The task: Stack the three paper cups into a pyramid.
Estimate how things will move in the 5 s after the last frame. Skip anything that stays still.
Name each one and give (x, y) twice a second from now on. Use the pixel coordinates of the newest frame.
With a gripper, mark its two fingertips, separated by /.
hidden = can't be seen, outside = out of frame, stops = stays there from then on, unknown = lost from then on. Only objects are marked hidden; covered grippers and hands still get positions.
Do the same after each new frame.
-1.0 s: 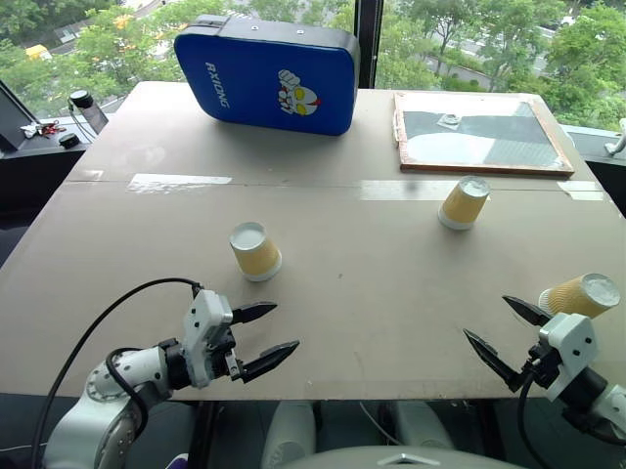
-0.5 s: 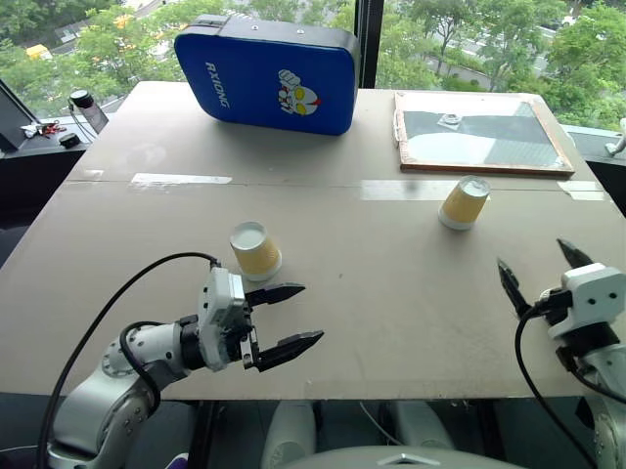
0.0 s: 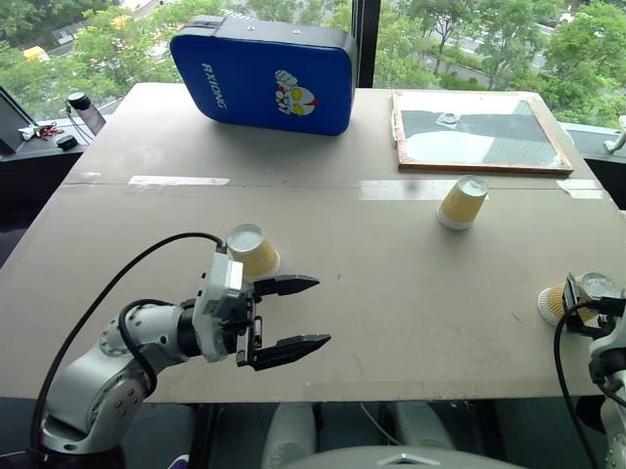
yellow paper cup: (579, 298) (579, 301) (496, 252) (399, 239) (383, 233) (389, 240) stops
yellow paper cup: (254, 252) (254, 252) (254, 252) (254, 252) (254, 252) (254, 252) (254, 252) (256, 252) (273, 251) (310, 246) (346, 240)
left gripper: (320, 281)/(332, 336) (322, 282)/(332, 338) (295, 268)/(312, 314) (268, 269)/(292, 311) (257, 269)/(285, 310) (246, 269)/(273, 307) (203, 255)/(234, 280) (229, 238)/(253, 260) (264, 231)/(286, 251) (304, 226)/(322, 247) (343, 222)/(359, 242)
right gripper: (569, 273)/(623, 288) (568, 274)/(604, 278) (483, 235)/(512, 222) (383, 234)/(407, 209) (365, 229)/(387, 204) (374, 239)/(395, 210) (391, 270)/(409, 219) (405, 305)/(426, 247) (415, 315)/(442, 261) (427, 315)/(461, 265) (440, 315)/(480, 270)

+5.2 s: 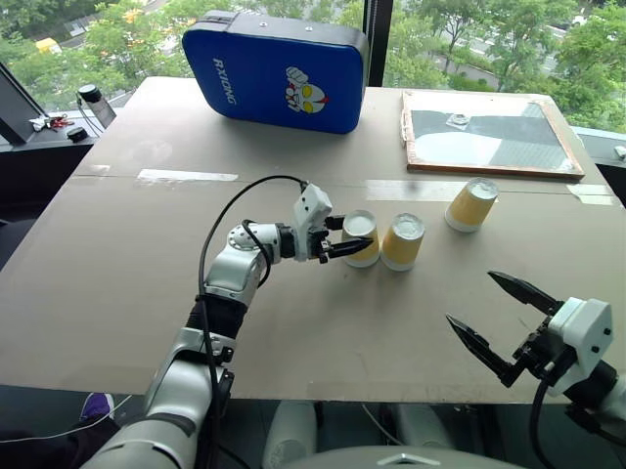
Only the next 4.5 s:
yellow paper cup: (464, 203) (464, 203) (464, 203) (465, 202) (456, 200) (428, 201) (400, 201) (391, 207) stops
left gripper: (359, 220)/(374, 240) (350, 215)/(367, 241) (334, 216)/(352, 252) (317, 223)/(336, 266) (302, 228)/(322, 270) (273, 241)/(290, 283) (244, 254)/(257, 296) (233, 256)/(244, 299) (234, 259)/(251, 294) (237, 266)/(262, 290)
right gripper: (445, 315)/(487, 272) (448, 291)/(490, 253) (452, 239)/(493, 215) (456, 188)/(488, 178) (441, 191)/(467, 175) (412, 196)/(440, 172) (382, 200)/(412, 169) (371, 208)/(400, 173) (406, 231)/(432, 191) (460, 259)/(485, 217)

